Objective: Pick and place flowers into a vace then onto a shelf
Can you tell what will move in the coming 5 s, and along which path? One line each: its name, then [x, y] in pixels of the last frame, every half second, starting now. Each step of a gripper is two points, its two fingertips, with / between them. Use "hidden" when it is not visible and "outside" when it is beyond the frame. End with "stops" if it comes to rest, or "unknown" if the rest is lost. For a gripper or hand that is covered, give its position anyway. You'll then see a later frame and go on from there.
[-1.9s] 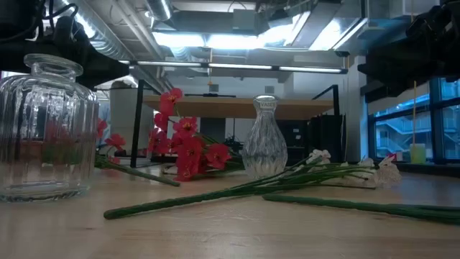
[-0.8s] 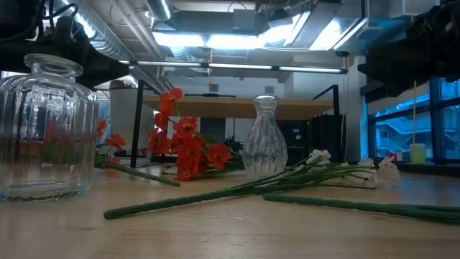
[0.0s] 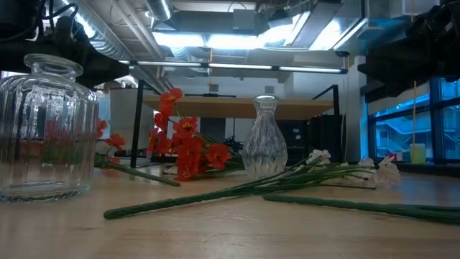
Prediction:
robot's left gripper: [129, 72]/[128, 69] [129, 72]/[128, 70] [129, 72]/[128, 69] [129, 71]/[129, 68] [129, 71]/[129, 69] [129, 71]/[129, 69] [128, 22]/[122, 10] [135, 54]/[123, 49] [119, 113]/[101, 111] [114, 144]/[96, 144] [93, 175]/[72, 175]
robot's right gripper: [368, 52]/[359, 66] [365, 54]/[357, 67] [364, 51]/[357, 69] [358, 58]/[356, 75] [356, 63]/[357, 79] stops

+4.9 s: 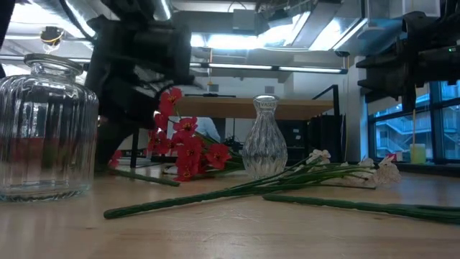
wide ribbed glass vase: [45, 130] [45, 130] [45, 130] [45, 130] [45, 130] [45, 130] [39, 129] [28, 128] [17, 126] stops
coral red flower bunch: [84, 157] [84, 158] [71, 89] [96, 25] hidden [80, 10] [77, 13] [72, 17] [67, 21] [64, 19] [62, 18]
robot's left gripper: [96, 170]/[76, 170] [88, 177]/[80, 178] [88, 124]/[88, 124] [112, 21]/[111, 22] outside outside outside outside [87, 21]/[85, 25] [84, 25]/[82, 28] [91, 11]/[89, 15]

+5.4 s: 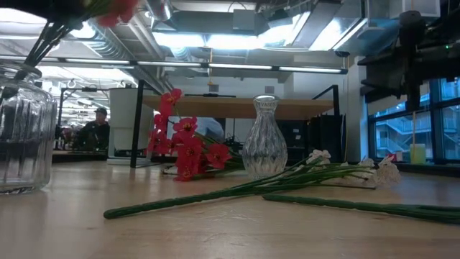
robot's left gripper: [86, 20]/[82, 27] [82, 14]/[72, 30] outside/[70, 18] outside/[49, 4] outside outside outside outside outside outside outside
robot's right gripper: [358, 63]/[362, 80] [358, 62]/[362, 79] [358, 62]/[362, 79] [358, 62]/[362, 79] [358, 62]/[361, 79] [357, 54]/[358, 71] [364, 27]/[360, 46] [363, 44]/[358, 62] [362, 46]/[356, 64] [354, 23]/[344, 39] [333, 51]/[310, 58]

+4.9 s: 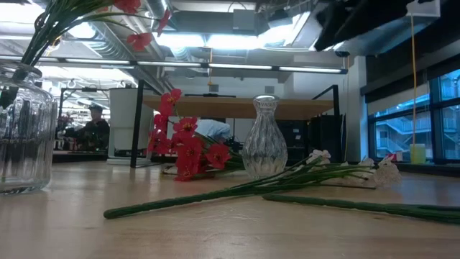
white flower bunch: [291, 182] [291, 182] [289, 183] [297, 145] [305, 107] hidden hidden hidden hidden hidden hidden
small teardrop glass vase: [264, 141] [264, 141] [229, 140] [221, 140] stops
deep red flower bunch: [197, 145] [197, 145] [187, 146] stops
robot's right gripper: [335, 39]/[316, 47] [325, 129]/[295, 125] [333, 189]/[302, 179] [328, 192]/[321, 190] [321, 84]/[321, 84] outside outside outside outside outside outside

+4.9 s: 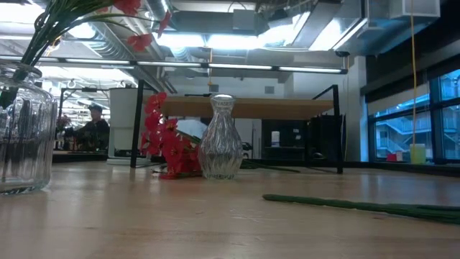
white flower bunch: hidden hidden hidden hidden hidden hidden [9, 14] [3, 20] [8, 30] [8, 44] [8, 56]

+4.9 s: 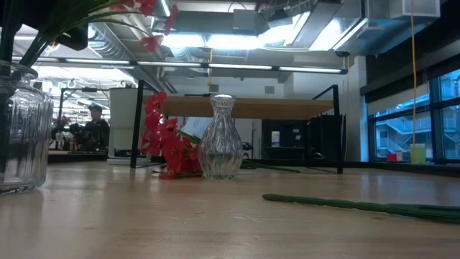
wide ribbed glass vase: [15, 130] [19, 129] [19, 129] [19, 129] [19, 129] [19, 129] [19, 129] [19, 129] [19, 129] [21, 129] [24, 129]
coral red flower bunch: [70, 25] [80, 27] [79, 26] [80, 25] [80, 25] [80, 25] [79, 23] [78, 21] [78, 21] [86, 25] [96, 30]
white flower bunch: [6, 54] [13, 60] [7, 59] [7, 59] [7, 59] [7, 59] [7, 59] [7, 59] [6, 59] [11, 60] [20, 63]
robot's left gripper: outside outside outside [32, 15]/outside [27, 23]/outside [25, 26]/outside [40, 33]/outside [53, 58]/outside [58, 88]/outside [47, 98]/outside [45, 91]/[12, 77]

